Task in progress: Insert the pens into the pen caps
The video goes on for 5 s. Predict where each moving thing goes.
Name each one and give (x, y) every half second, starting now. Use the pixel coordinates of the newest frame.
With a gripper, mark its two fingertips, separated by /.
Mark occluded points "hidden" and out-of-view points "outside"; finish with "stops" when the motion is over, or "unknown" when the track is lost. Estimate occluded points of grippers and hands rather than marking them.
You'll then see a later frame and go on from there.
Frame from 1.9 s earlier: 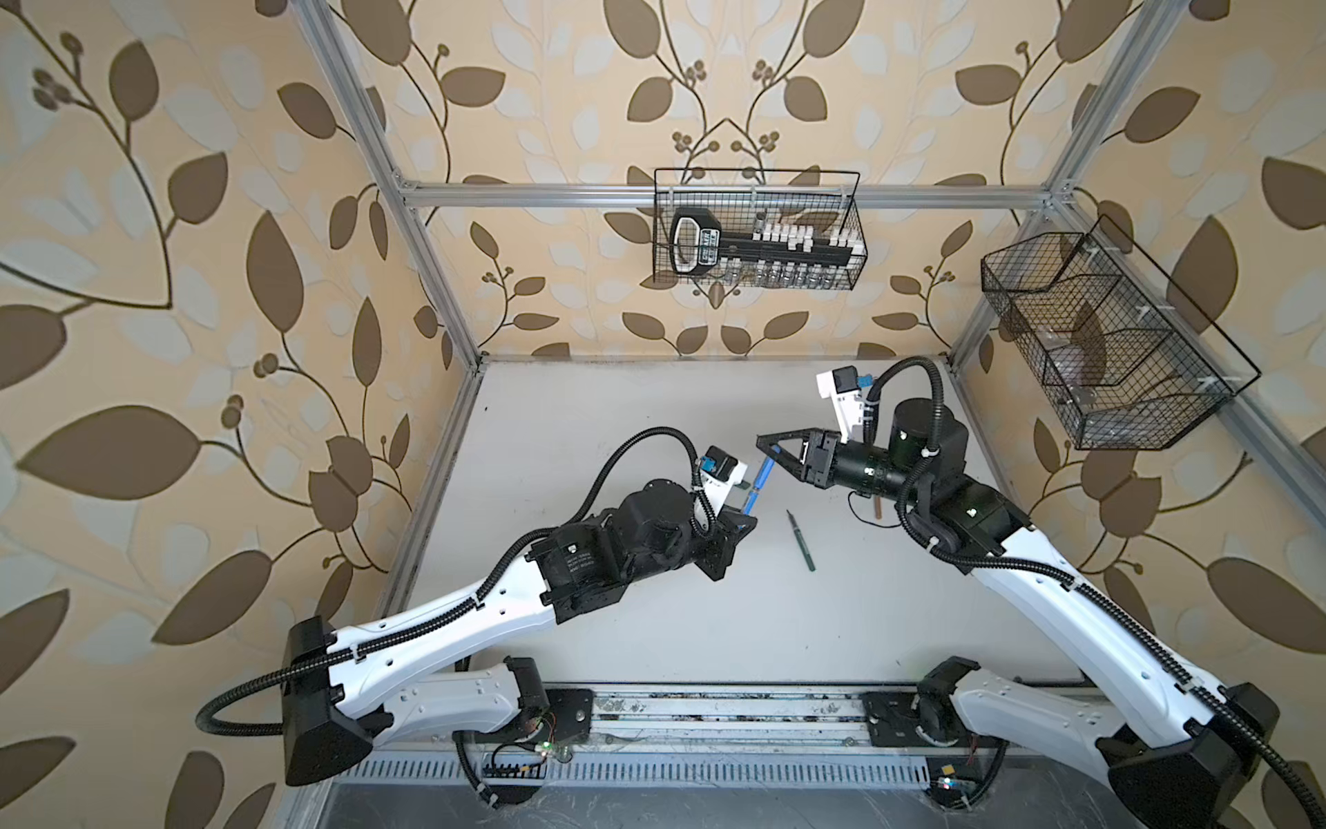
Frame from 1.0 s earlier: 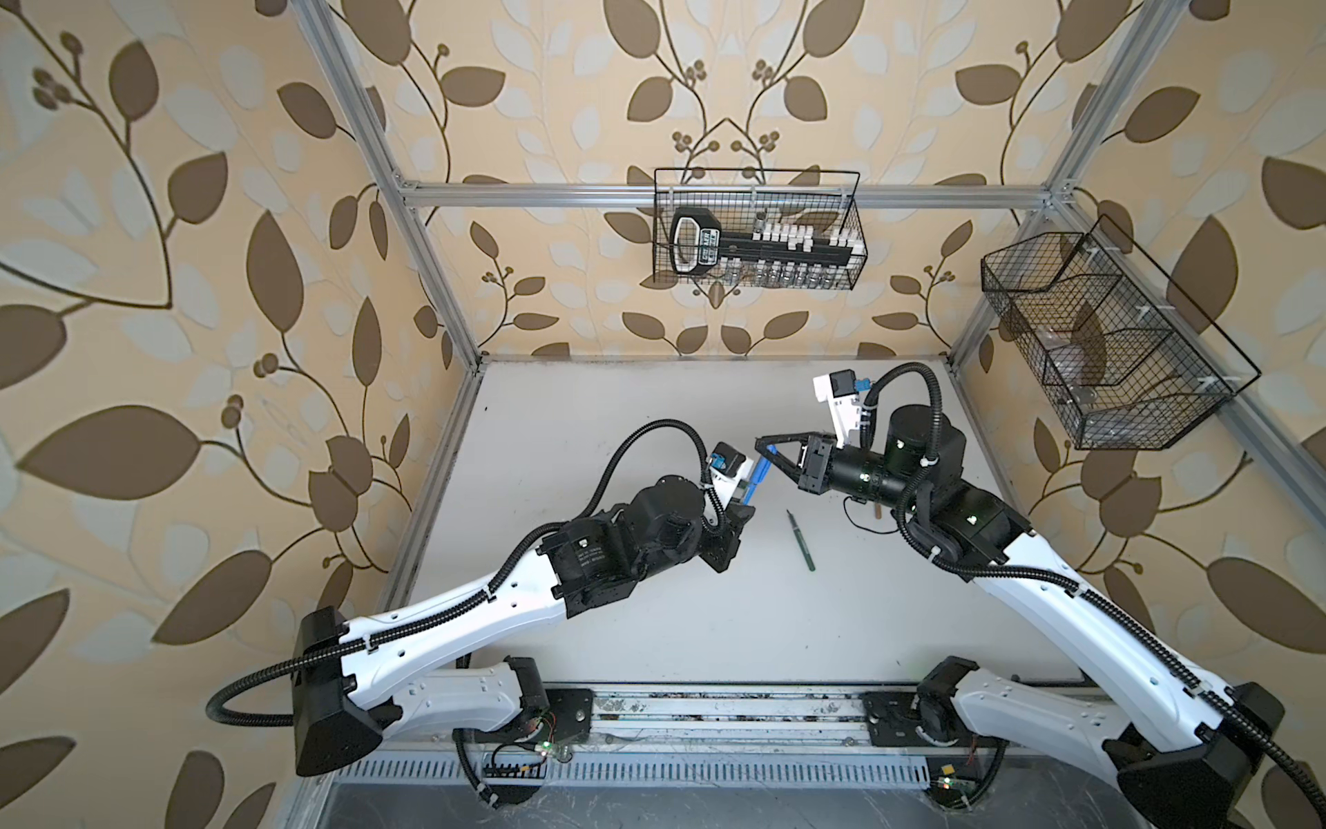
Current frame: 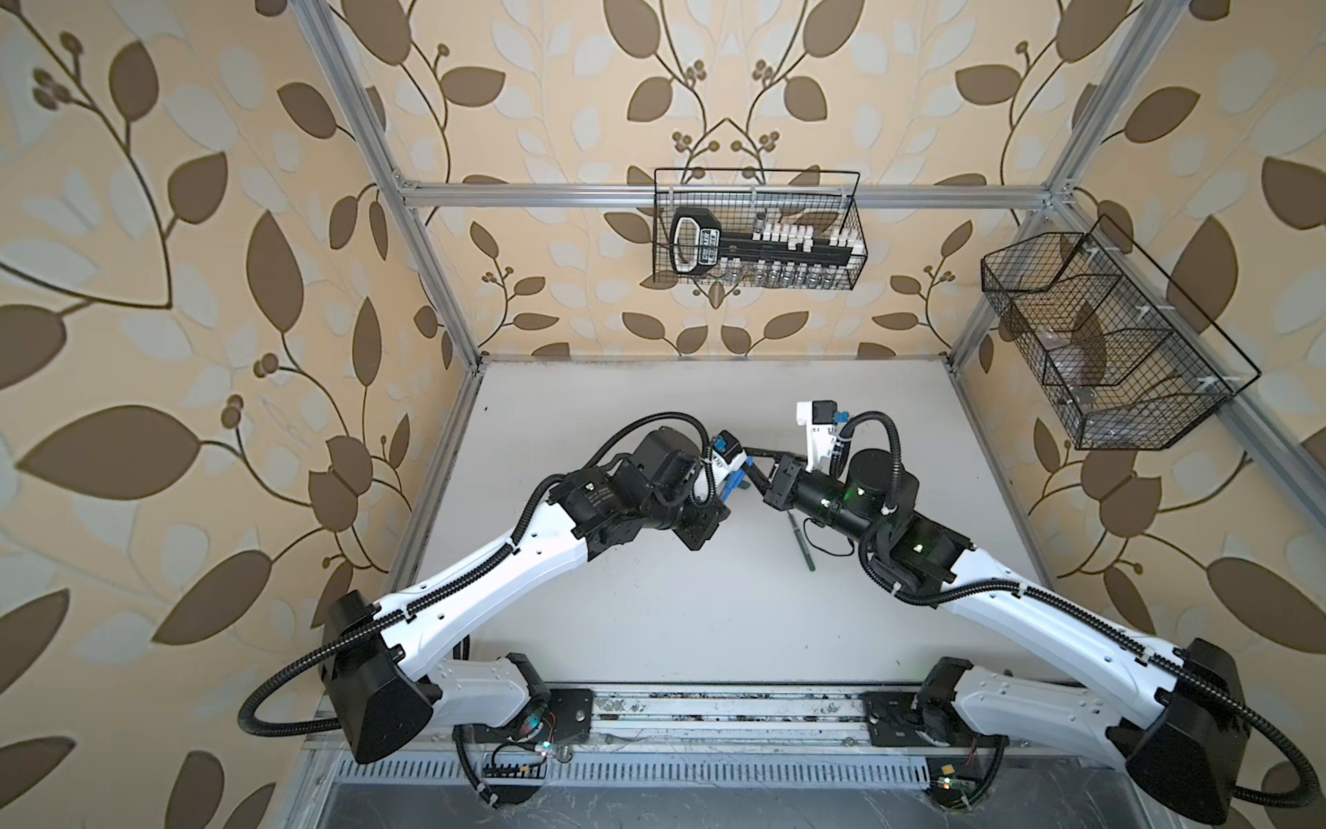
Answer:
blue capped pen: (725, 491) (730, 439) (744, 464) (750, 481) (755, 482) (755, 484) (749, 486) (745, 487) (767, 490) (805, 495) (843, 499)
robot's left gripper: (720, 501)/(725, 505) (745, 459)/(749, 461) (754, 498)/(758, 500) (754, 502)/(758, 504) (744, 493)/(761, 503) (757, 500)/(758, 501) (747, 496)/(750, 498) (744, 491)/(747, 493) (731, 443)/(750, 453) (645, 436)/(696, 449) (628, 495)/(678, 499)
robot's right gripper: (732, 461)/(735, 461) (751, 477)/(762, 478) (747, 457)/(763, 455) (745, 457)/(746, 457) (757, 457)/(759, 457) (758, 459)/(759, 459) (749, 463)/(750, 463) (742, 463)/(744, 463) (756, 463)/(758, 463) (796, 478)/(799, 478) (837, 482)/(840, 482)

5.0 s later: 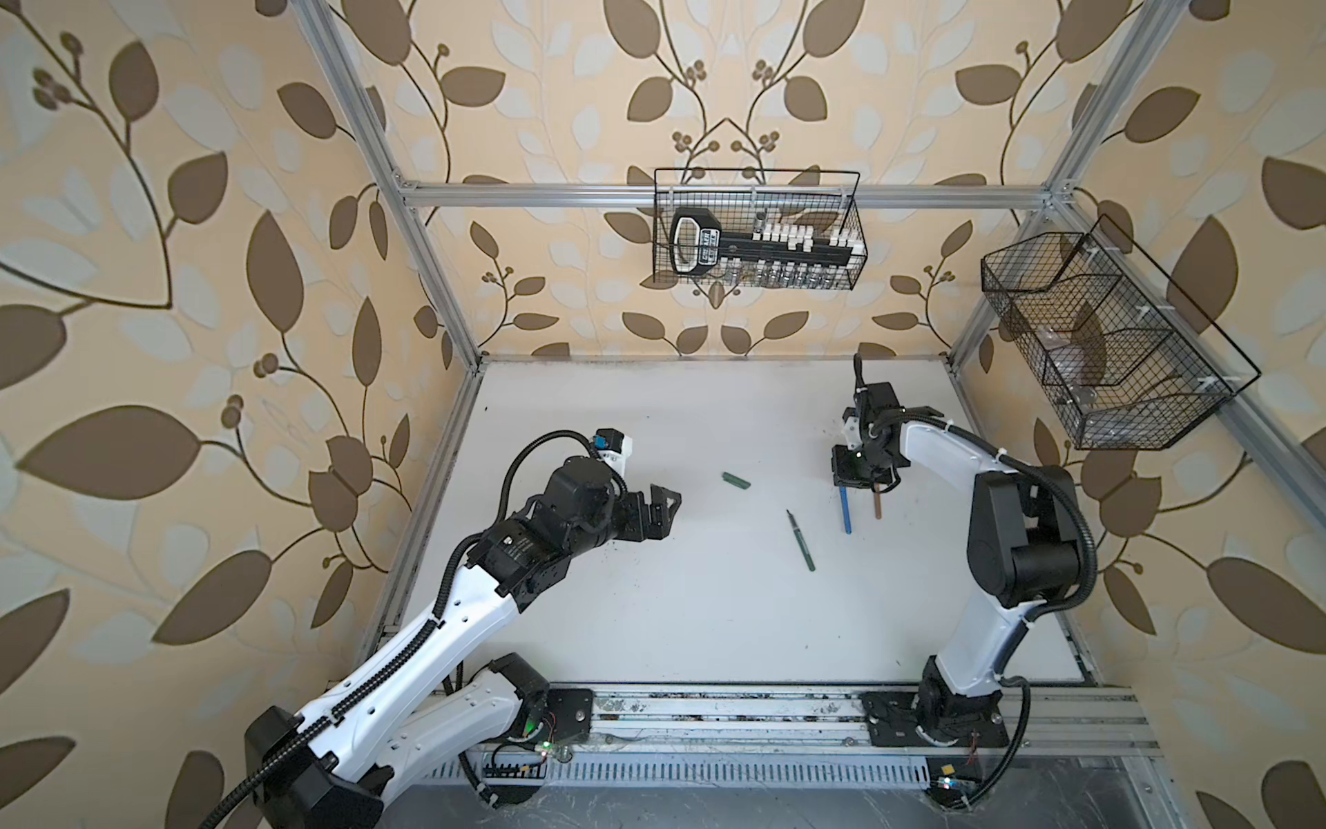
green pen: (800, 541) (800, 541) (800, 541) (800, 541) (799, 541) (785, 542) (766, 544) (756, 547) (756, 547) (756, 547) hidden
robot's left gripper: (628, 495)/(678, 499) (613, 513)/(664, 512) (611, 513)/(663, 511) (618, 511)/(669, 508) (619, 515)/(670, 513) (624, 518)/(674, 517) (670, 535)/(718, 537) (725, 546)/(769, 546) (744, 549)/(773, 550) (746, 551)/(756, 554) (741, 564)/(759, 575)
robot's right gripper: (837, 482)/(840, 482) (841, 477)/(854, 478) (840, 453)/(865, 454) (792, 550)/(818, 548) (786, 563)/(811, 561) (777, 558)/(799, 556) (774, 557)/(793, 561) (809, 539)/(829, 545) (816, 544)/(835, 550) stops

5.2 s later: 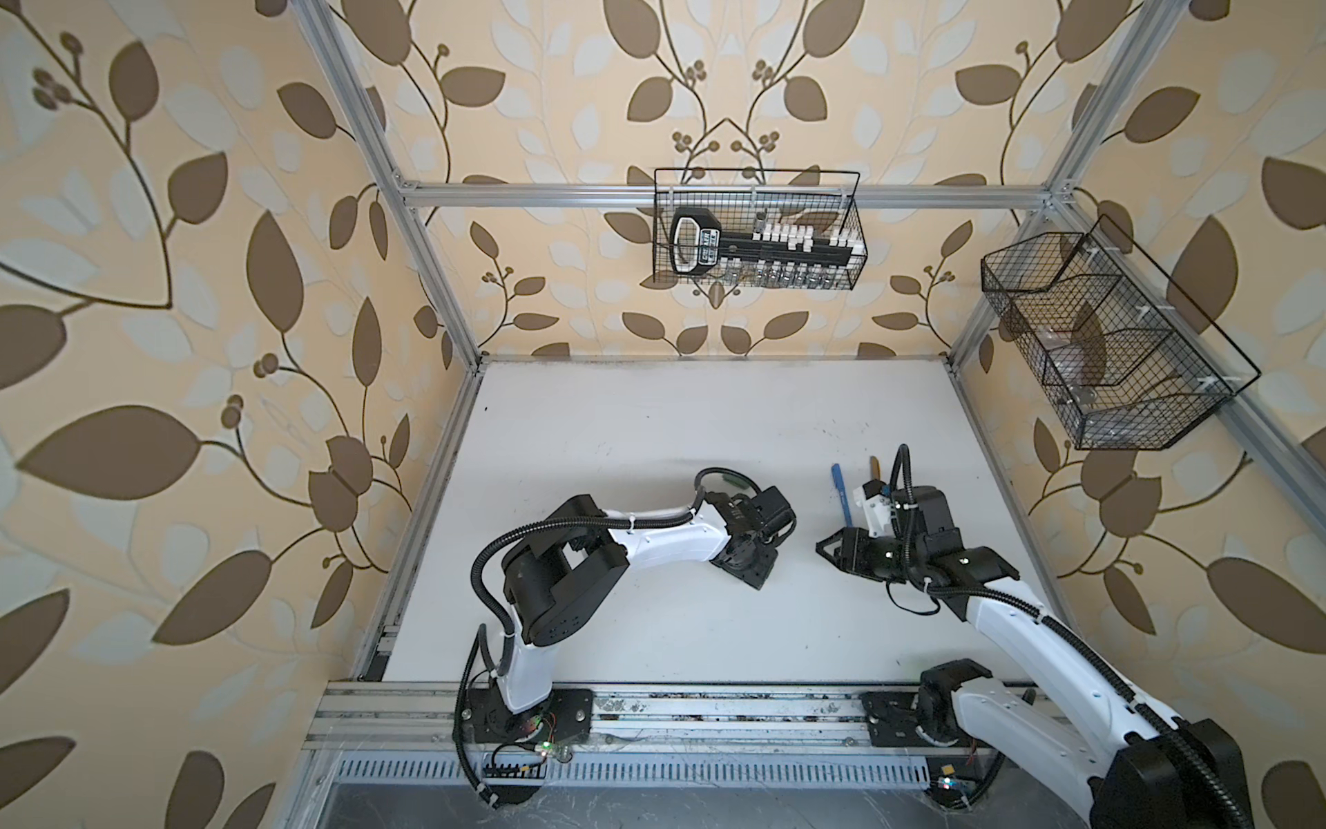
robot's right gripper: (817, 548)/(834, 553) (819, 546)/(835, 551) (822, 548)/(836, 552) (821, 547)/(834, 551) (820, 546)/(834, 551) (819, 545)/(835, 550) (808, 547)/(827, 553) (774, 531)/(791, 539) (760, 522)/(775, 531) (752, 517)/(763, 523) (751, 515)/(754, 516)

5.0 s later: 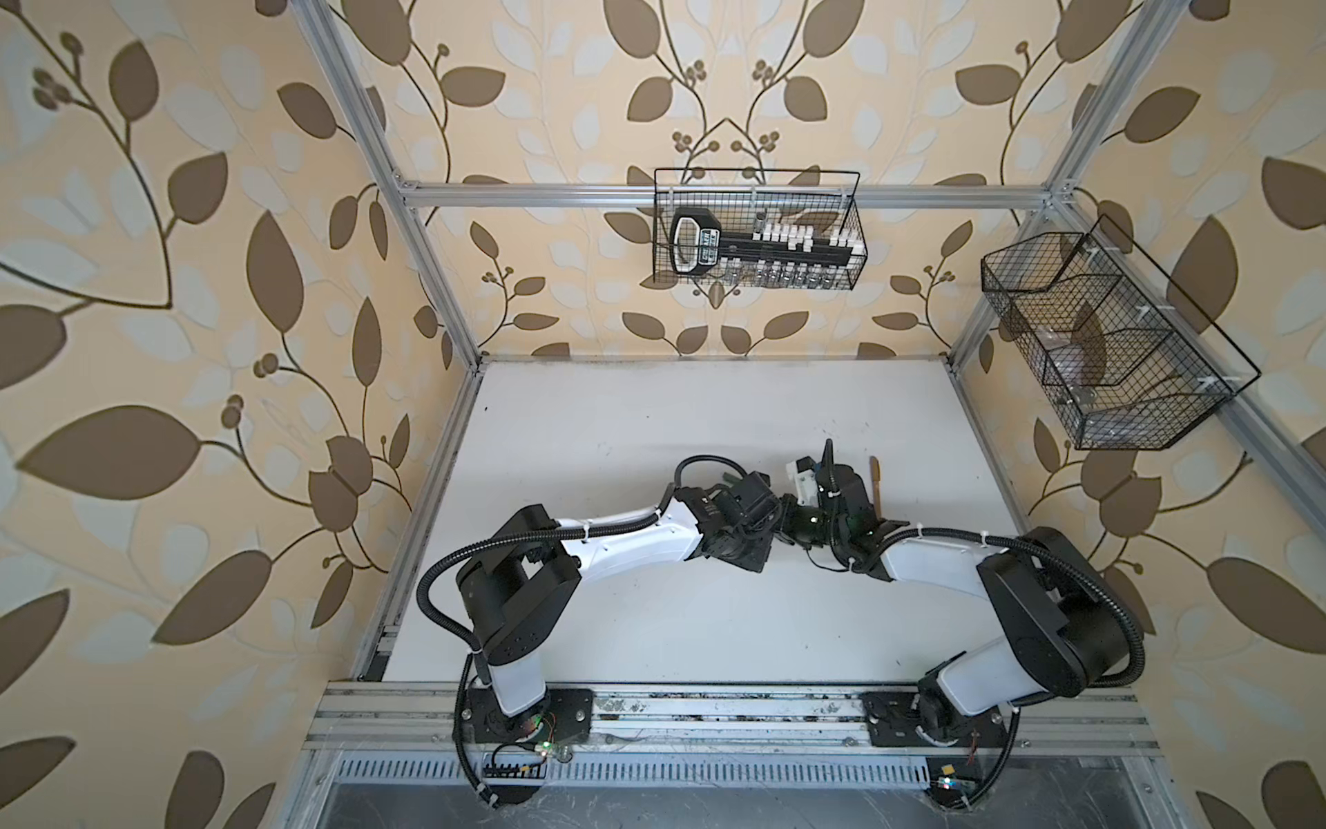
green pen: hidden (767, 524) (765, 516) (765, 516) (762, 508) (760, 506) (760, 502) (753, 503) (716, 509) (689, 508) (685, 511)
robot's left gripper: (749, 550)/(759, 554) (736, 535)/(770, 547) (760, 535)/(782, 543) (766, 537)/(773, 540) (757, 526)/(766, 530) (757, 518)/(774, 525) (764, 526)/(771, 529) (764, 527)/(768, 529) (720, 532)/(724, 534) (691, 528)/(696, 529) (688, 533)/(693, 535)
robot's right gripper: (751, 515)/(754, 517) (759, 500)/(761, 501) (754, 495)/(756, 496) (755, 491)/(756, 493) (753, 485)/(755, 486) (749, 484)/(750, 485) (749, 477)/(751, 478) (749, 479)/(753, 480) (775, 447)/(795, 447) (726, 469)/(749, 464) (713, 474)/(735, 468)

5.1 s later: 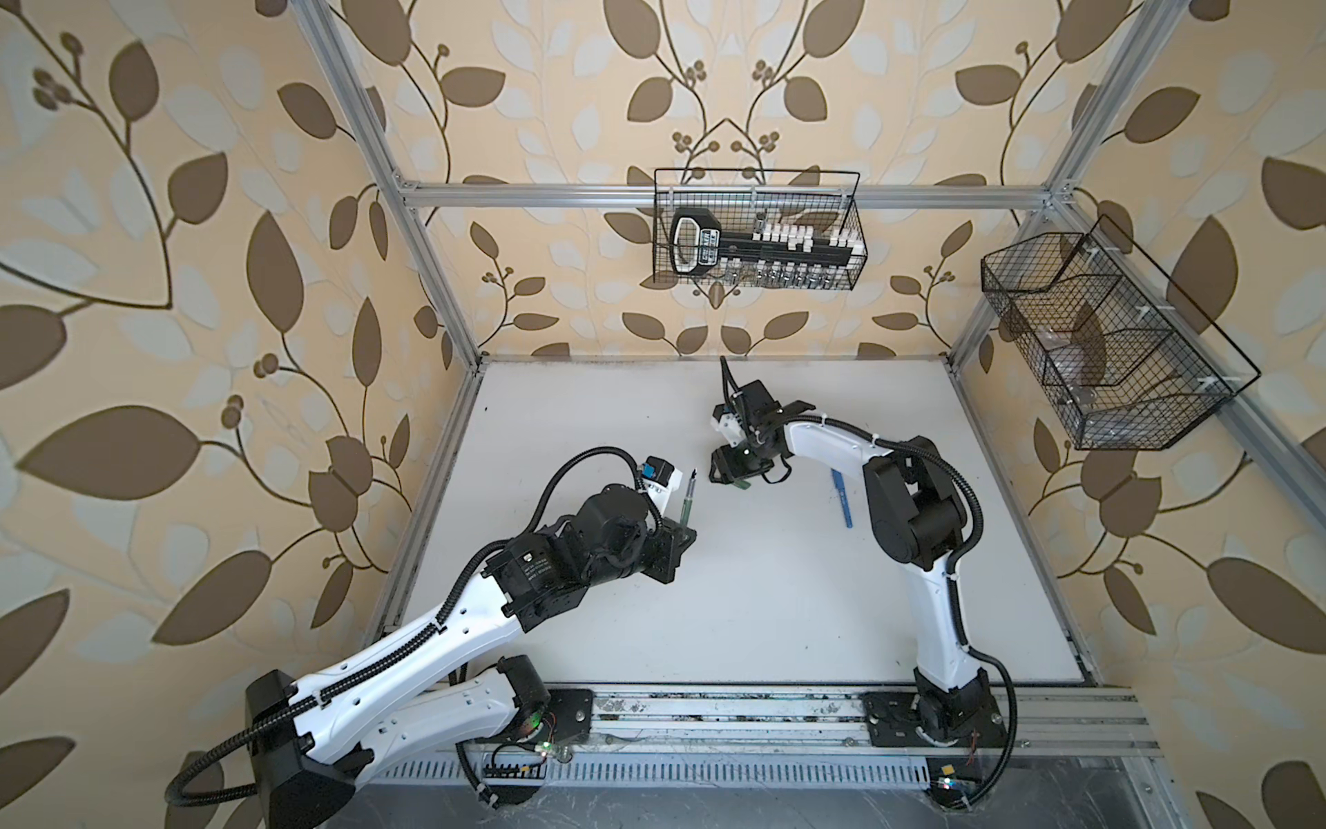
green pen cap: (736, 481) hidden hidden hidden hidden (769, 483) stops
robot's right gripper: (711, 477)/(733, 471) (712, 503)/(729, 497) (728, 493)/(745, 488) (727, 494)/(741, 489) (736, 488)/(753, 480) (755, 483)/(773, 476) (749, 492)/(766, 486) (746, 481)/(758, 476) (753, 489)/(763, 485) stops

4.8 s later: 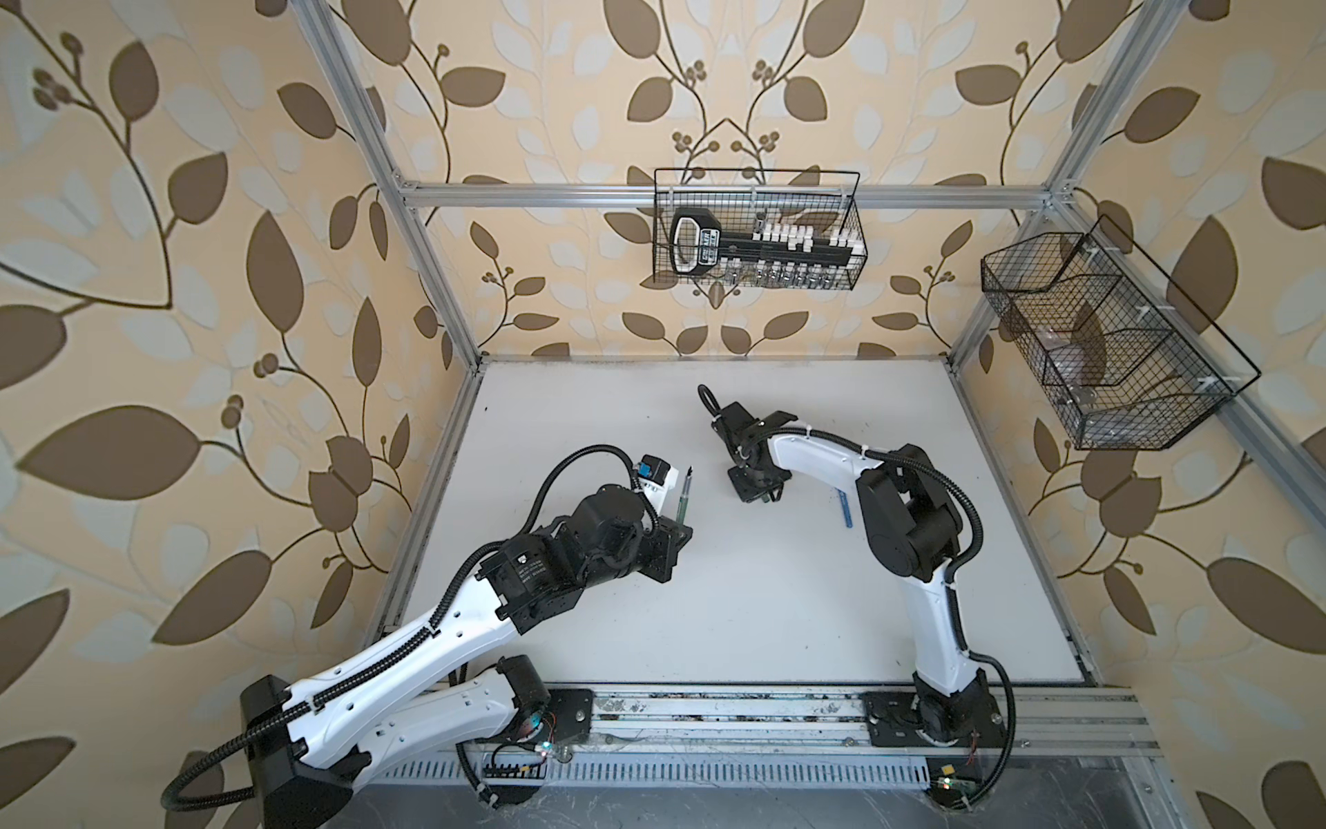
green pen: (682, 510) (690, 514) (714, 514) (733, 516) (739, 514) stops
green pen cap: (760, 487) (765, 483) (763, 465) (770, 446) (762, 442) (756, 444) (756, 449) (755, 453) stops
robot's left gripper: (685, 530)/(690, 533) (691, 537)/(696, 539) (715, 538)/(720, 540) (737, 539)/(741, 541) (745, 538)/(749, 540) (743, 538)/(747, 540) (743, 537)/(747, 539) (743, 536)/(747, 539) (742, 535)/(746, 537) (741, 530)/(745, 532) (740, 524)/(745, 527)
robot's right gripper: (757, 490)/(762, 487) (758, 482)/(763, 481) (757, 466)/(761, 467) (767, 440)/(770, 442) (761, 437)/(763, 438) (750, 438)/(752, 439) (754, 445)/(756, 447) (752, 449)/(754, 450) stops

